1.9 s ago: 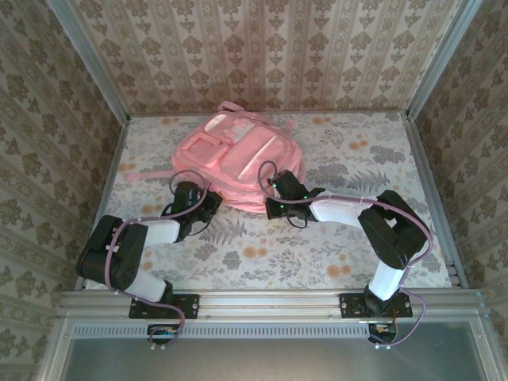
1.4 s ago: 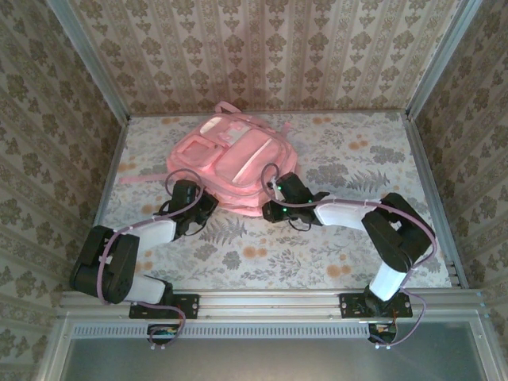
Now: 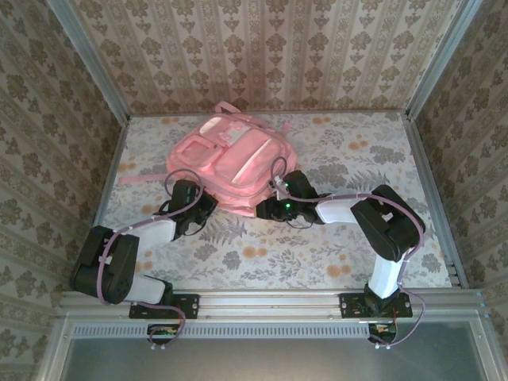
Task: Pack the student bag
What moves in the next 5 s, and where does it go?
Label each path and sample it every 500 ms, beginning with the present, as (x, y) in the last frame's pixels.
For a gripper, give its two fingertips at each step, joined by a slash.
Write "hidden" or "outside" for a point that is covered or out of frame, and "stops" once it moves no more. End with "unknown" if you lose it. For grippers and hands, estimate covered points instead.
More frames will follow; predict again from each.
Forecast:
robot's left gripper: (215, 202)/(215, 202) (214, 202)/(214, 202) (212, 202)/(212, 202) (210, 204)/(210, 204) (212, 194)/(218, 189) (209, 204)/(218, 194) (230, 200)/(238, 189) (234, 193)/(234, 193) (232, 193)/(232, 193) stops
robot's right gripper: (255, 213)/(260, 214) (257, 212)/(257, 212) (266, 210)/(266, 210) (274, 211)/(275, 211) (267, 217)/(267, 217) (252, 216)/(252, 216) (251, 217)/(252, 217) (253, 216)/(253, 216) (260, 212)/(260, 212) (270, 209)/(270, 209) (276, 203)/(277, 203)

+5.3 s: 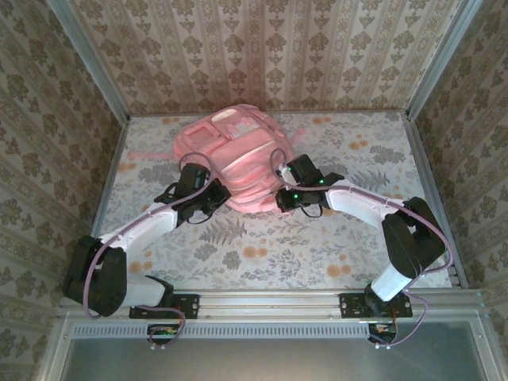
pink backpack: (235, 156) (234, 156) (234, 156) (233, 157) (232, 158) (229, 163) (226, 168) (225, 171) stops
robot's left gripper: (228, 194)/(228, 194) (225, 194)/(225, 194) (225, 195)/(225, 195) (224, 195)/(224, 195) (218, 195)/(218, 195) (205, 195)/(210, 193) (194, 215)/(207, 199) (204, 222)/(213, 208) (206, 212)/(206, 212) (200, 211)/(200, 211) (186, 214)/(192, 206)
robot's right gripper: (279, 201)/(280, 201) (276, 200)/(276, 200) (271, 205)/(275, 203) (272, 204)/(272, 204) (277, 200)/(277, 200) (278, 204)/(278, 203) (248, 222)/(248, 222) (239, 223)/(240, 223) (242, 224)/(242, 224) (255, 217)/(255, 216) (259, 214)/(259, 214)

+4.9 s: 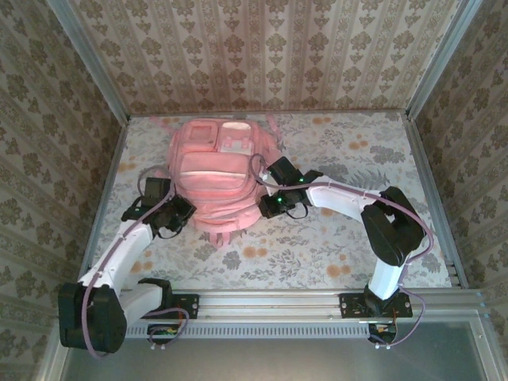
pink backpack: (221, 171) (221, 172) (221, 172) (221, 172) (218, 174) (215, 175) (218, 176) (228, 177) (238, 178) stops
robot's left gripper: (191, 213)/(193, 210) (200, 217)/(212, 203) (220, 221)/(230, 204) (221, 215)/(225, 209) (215, 209)/(215, 209) (198, 215)/(198, 215) (197, 218)/(197, 218) (206, 219)/(214, 210) (203, 193)/(225, 184) (167, 167)/(196, 163) (146, 192)/(174, 188)
robot's right gripper: (262, 212)/(263, 211) (249, 218)/(249, 218) (248, 217)/(248, 217) (248, 217)/(248, 217) (249, 218)/(249, 218) (254, 217)/(254, 216) (264, 204)/(265, 204) (274, 194)/(275, 194) (297, 185)/(299, 185) (300, 173)/(327, 169) (335, 181)/(365, 176)

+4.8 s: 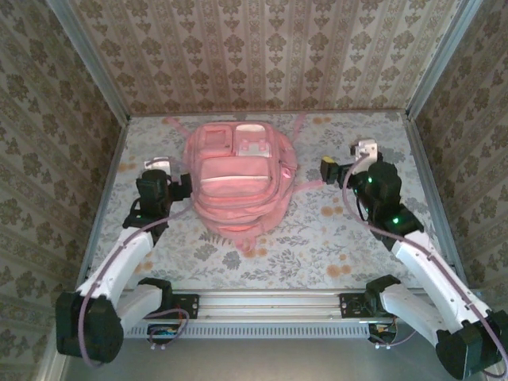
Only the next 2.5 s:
robot's left gripper: (151, 177)/(182, 175) (148, 189)/(176, 186) (150, 175)/(178, 173) (153, 179)/(180, 178) stops
robot's right gripper: (327, 157)/(359, 152) (349, 186)/(378, 187) (345, 169)/(373, 171) (344, 172)/(371, 174) (346, 184)/(374, 186) (341, 172)/(368, 173)

